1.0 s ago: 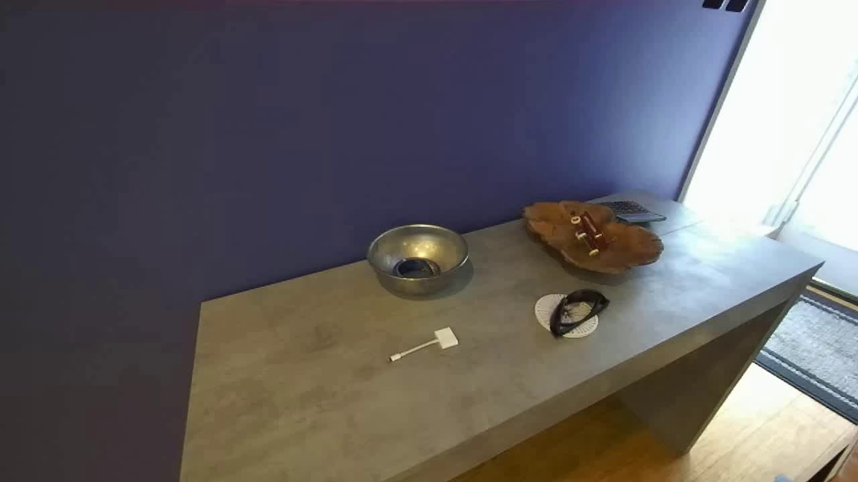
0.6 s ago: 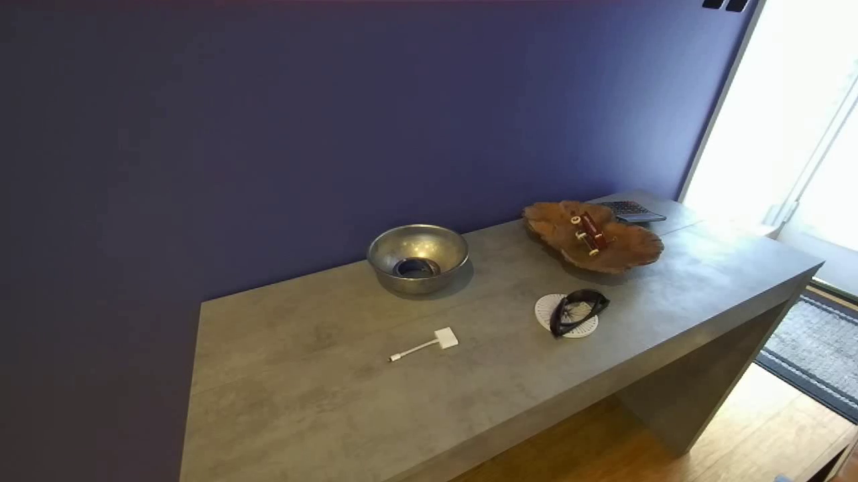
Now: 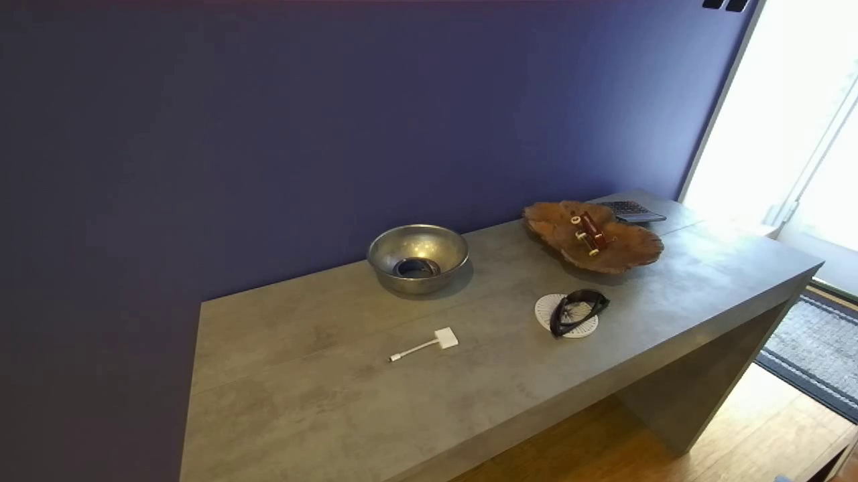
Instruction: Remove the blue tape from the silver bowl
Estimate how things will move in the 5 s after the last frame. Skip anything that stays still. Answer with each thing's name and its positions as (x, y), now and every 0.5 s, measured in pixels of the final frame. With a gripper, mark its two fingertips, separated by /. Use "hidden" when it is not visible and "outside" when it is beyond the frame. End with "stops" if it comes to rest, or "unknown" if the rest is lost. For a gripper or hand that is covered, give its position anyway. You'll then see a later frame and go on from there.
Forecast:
gripper: (732, 10)/(710, 8) (732, 11)/(709, 9) (630, 69)/(622, 69) (528, 134)/(510, 149) (512, 140)/(493, 155) (488, 187)/(467, 206) (457, 231)/(433, 253) (454, 231)/(430, 252) (442, 244)/(420, 262) (439, 263)/(424, 275) (434, 266)/(428, 271)

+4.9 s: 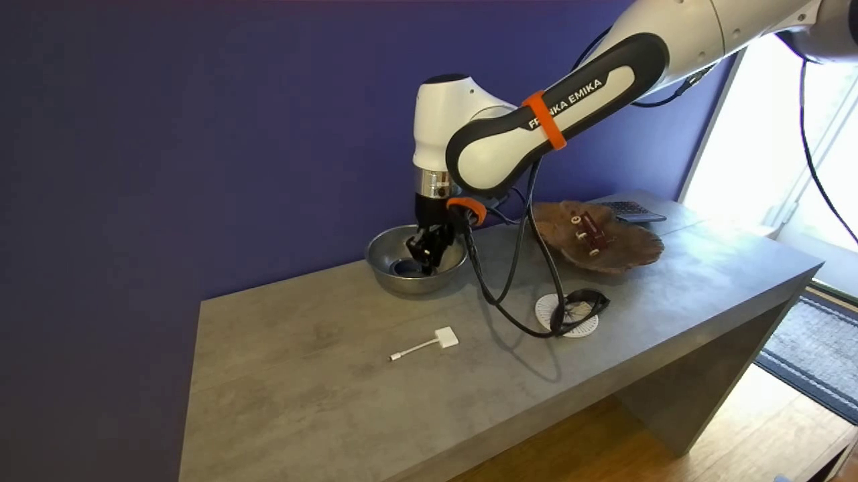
blue tape roll: (413, 270) (410, 273) (410, 274) (410, 274) (410, 275) (407, 273) (401, 240) (434, 236) (467, 231) (490, 240) (499, 251)
gripper: (435, 266)/(427, 272) (422, 264)/(421, 265) (430, 242)/(419, 251) (445, 255)/(424, 278) (436, 264)/(421, 280) (426, 272)/(423, 275) (412, 225)/(409, 228) (455, 207)/(451, 210) (493, 213)/(489, 216) (510, 228)/(505, 231) (522, 240)/(511, 246)

